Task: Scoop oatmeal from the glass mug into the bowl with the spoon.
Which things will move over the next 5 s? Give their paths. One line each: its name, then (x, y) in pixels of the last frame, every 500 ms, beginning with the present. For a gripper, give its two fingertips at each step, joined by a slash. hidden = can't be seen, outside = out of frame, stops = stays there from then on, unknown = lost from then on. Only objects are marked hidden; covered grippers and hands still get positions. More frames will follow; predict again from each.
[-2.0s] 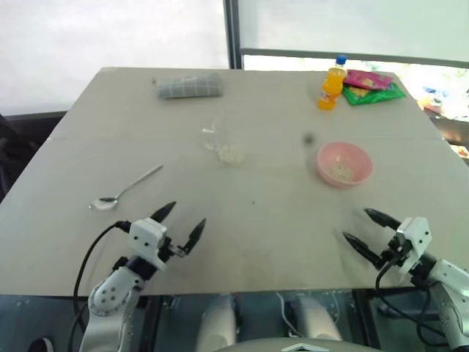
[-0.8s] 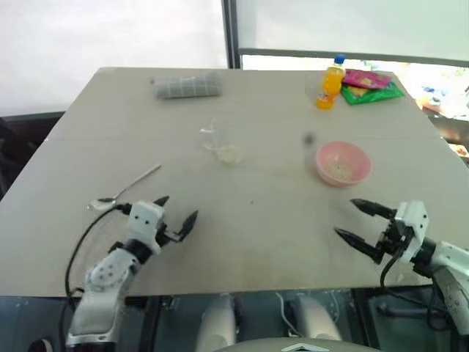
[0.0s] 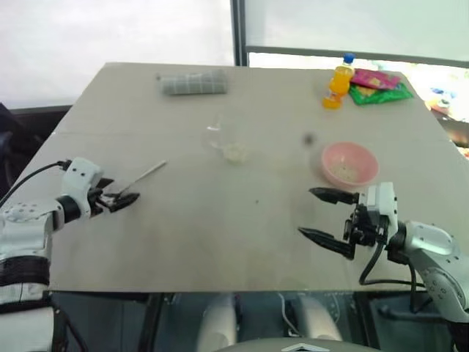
metal spoon: (130, 186) (125, 190) (128, 163) (207, 97) (254, 113) (254, 114) (262, 116) (332, 117) (343, 115) (346, 114) (345, 110)
left gripper: (114, 180)/(140, 194) (123, 191)/(126, 194) (123, 169)/(127, 171) (200, 105)/(204, 109) (245, 117)/(249, 122) (246, 120)/(250, 124) (234, 103)/(248, 123) (175, 130)/(199, 138) (173, 128)/(194, 136) (184, 125)/(201, 133) (199, 125)/(211, 131)
right gripper: (309, 190)/(298, 228) (309, 187)/(295, 224) (308, 175)/(292, 212) (302, 100)/(276, 120) (257, 74)/(247, 75) (270, 78)/(265, 78) (280, 80)/(276, 81) (355, 86)/(353, 88) (369, 89)/(366, 92) (372, 89)/(369, 91) (373, 83)/(370, 86)

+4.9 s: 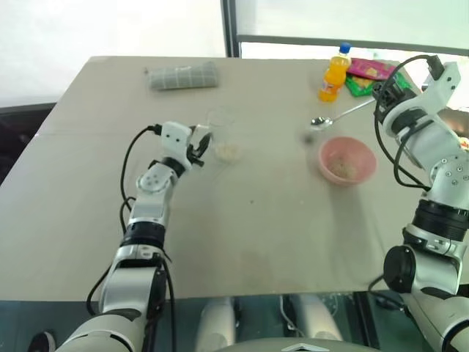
metal spoon: (347, 111) (335, 105) (295, 110) (284, 132) (292, 136) (311, 127) (330, 118) (336, 112) (342, 118) (343, 124) (346, 122)
glass mug: (223, 136) (228, 135) (260, 138) (275, 142) (278, 144) (285, 146) (295, 147) stops
left gripper: (196, 126)/(211, 133) (209, 121)/(212, 125) (245, 119)/(248, 122) (261, 122)/(264, 125) (265, 123)/(268, 127) (273, 123)/(276, 127) (284, 124)/(287, 127) stops
right gripper: (375, 86)/(372, 88) (363, 74)/(361, 76) (309, 70)/(305, 72) (286, 102)/(283, 105) (298, 106)/(295, 108) (328, 95)/(324, 98) (351, 83)/(347, 86) (360, 76)/(357, 78) (373, 91)/(370, 94) (374, 107)/(371, 110) (378, 104)/(375, 107)

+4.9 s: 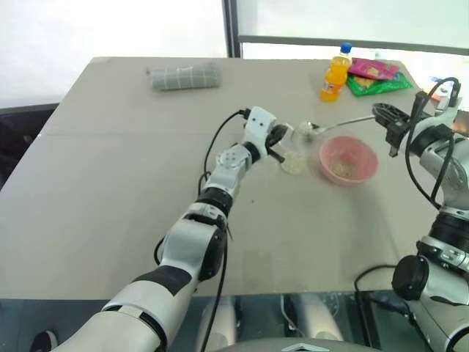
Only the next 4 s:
metal spoon: (343, 123) (357, 117) (374, 125) (372, 135) (347, 135) (317, 133) (283, 140) (280, 138) (279, 138)
glass mug: (296, 147) (296, 147) (288, 145) (279, 143) (276, 143) (276, 144) (275, 144) (271, 144) (270, 144)
left gripper: (284, 125)/(287, 128) (283, 126)/(286, 129) (273, 126)/(276, 130) (261, 127)/(264, 130) (257, 127)/(260, 131) (257, 128)/(260, 132) (256, 128)/(259, 132) (247, 125)/(255, 131) (242, 129)/(253, 134)
right gripper: (374, 105)/(372, 108) (391, 100)/(388, 103) (410, 107)/(407, 110) (395, 106)/(392, 109) (361, 98)/(357, 100) (331, 91)/(327, 93) (305, 79)/(296, 83) (311, 73)/(302, 77) (322, 76)/(315, 80)

